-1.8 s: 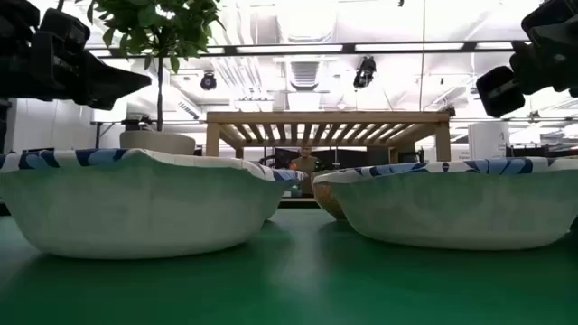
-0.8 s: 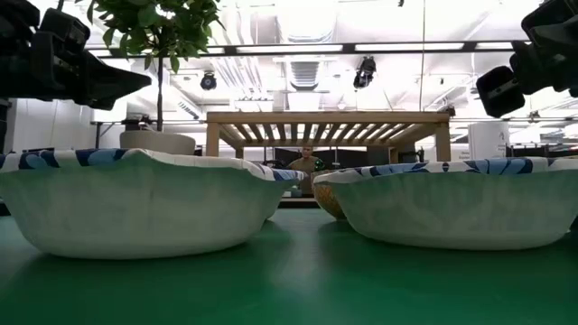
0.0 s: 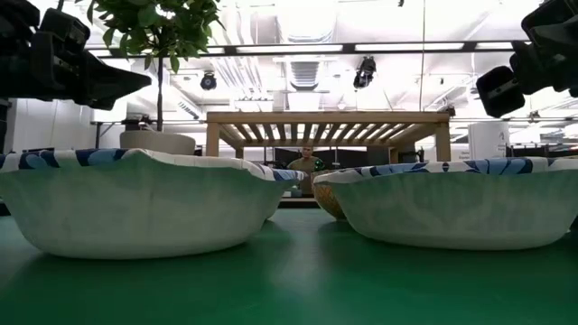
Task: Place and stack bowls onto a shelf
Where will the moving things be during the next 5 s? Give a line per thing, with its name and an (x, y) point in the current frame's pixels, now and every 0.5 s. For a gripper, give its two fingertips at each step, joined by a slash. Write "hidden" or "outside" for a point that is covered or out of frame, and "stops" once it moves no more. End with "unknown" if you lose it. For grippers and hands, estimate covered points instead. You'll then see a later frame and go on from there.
robot's left gripper: (150, 83)/(150, 83) (150, 83)/(150, 83) (146, 45)/(146, 45) (137, 16)/(137, 16) (152, 5)/(152, 5) (180, 25)/(180, 25) outside (120, 9)/(120, 9) (207, 101)/(207, 99) (252, 153)/(258, 149) (254, 177)/(259, 178)
robot's right gripper: (529, 49)/(517, 56) (529, 49)/(517, 57) (529, 47)/(517, 54) (527, 24)/(515, 33) (454, 46)/(450, 51) (437, 32)/(435, 36) (426, 46)/(424, 49) stops

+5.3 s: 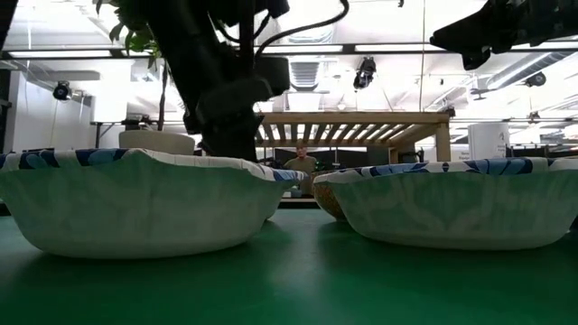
white patterned paper bowl: (224, 195) (227, 194) (243, 164) (277, 88) (299, 44) (292, 62) (283, 78) (274, 95) (271, 102) stops
robot's left gripper: (250, 190)/(255, 192) (251, 197)/(251, 197) (243, 160)/(243, 160) (281, 59)/(281, 59) (304, 8)/(304, 8) (294, 62)/(294, 62) (287, 82)/(287, 82) (287, 90)/(289, 92) (284, 89)/(289, 92) (277, 71)/(281, 72) (280, 66)/(281, 66)

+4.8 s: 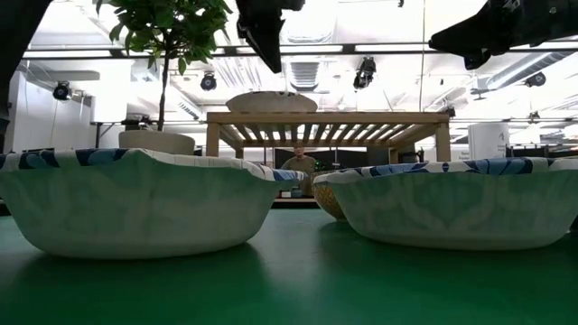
robot's left gripper: (277, 72)/(278, 72) (280, 58)/(280, 57) (281, 24)/(280, 22) (254, 4)/(252, 2) outside (196, 12)/(194, 10) (193, 29)/(192, 26) (169, 2)/outside (167, 6)/(165, 4) (166, 8)/(164, 6) (165, 10)/(163, 8)
robot's right gripper: (427, 51)/(424, 54) (426, 52)/(424, 54) (428, 58)/(426, 61) (432, 51)/(430, 55) (415, 40)/(412, 45) (397, 19)/(393, 26) (403, 40)/(401, 47) (415, 101)/(412, 106) (383, 124)/(378, 126) (355, 151)/(353, 149) (349, 164)/(350, 161)

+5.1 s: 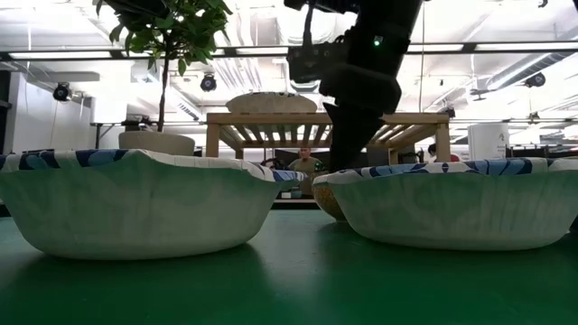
orange patterned bowl: (352, 197) (352, 197) (343, 183) (354, 102) (365, 22) (363, 58) (360, 95) (360, 98) (360, 102) stops
robot's right gripper: (349, 164)/(349, 161) (347, 185)/(348, 181) (349, 176)/(349, 176) (354, 87)/(353, 87) (362, 19)/(362, 19) (360, 74)/(360, 74) (357, 93)/(357, 93) (356, 106)/(356, 106) (356, 109)/(356, 108) (350, 97)/(350, 96) (342, 52)/(342, 55)

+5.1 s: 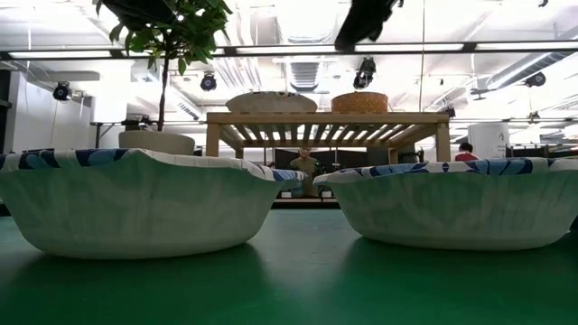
blue patterned bowl: hidden hidden hidden hidden hidden hidden hidden hidden hidden (220, 82) (312, 8)
robot's left gripper: (172, 17)/(170, 15) (176, 20)/(176, 18) (122, 95)/(123, 95) (100, 144)/(100, 144) (103, 144)/(114, 143) (119, 173)/(127, 179) (126, 191)/(134, 197) (136, 194)/(136, 195) (141, 181)/(141, 181) (235, 34)/(235, 34) outside
robot's right gripper: (344, 39)/(343, 42) outside/(389, 2) (414, 15)/(409, 21) (425, 7)/(419, 13) (433, 11)/(427, 16) (436, 16)/(430, 21) (438, 21)/(433, 27) (440, 22)/(434, 28) (440, 22)/(434, 28) (447, 29)/(441, 34) (459, 12)/(452, 17)

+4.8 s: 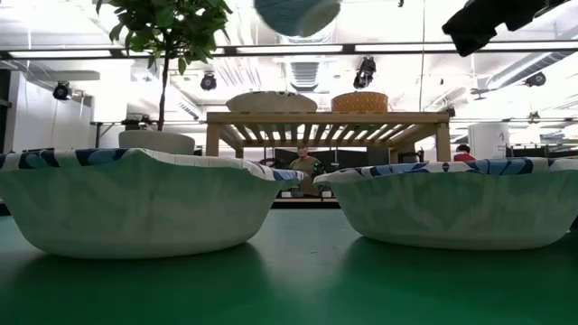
blue patterned bowl: (297, 5) (335, 13) (339, 37) (349, 50) (348, 64) (349, 76) stops
robot's left gripper: outside outside (350, 29)/(351, 29) (357, 44)/(358, 44) (358, 57)/(358, 57) (358, 65)/(359, 65) stops

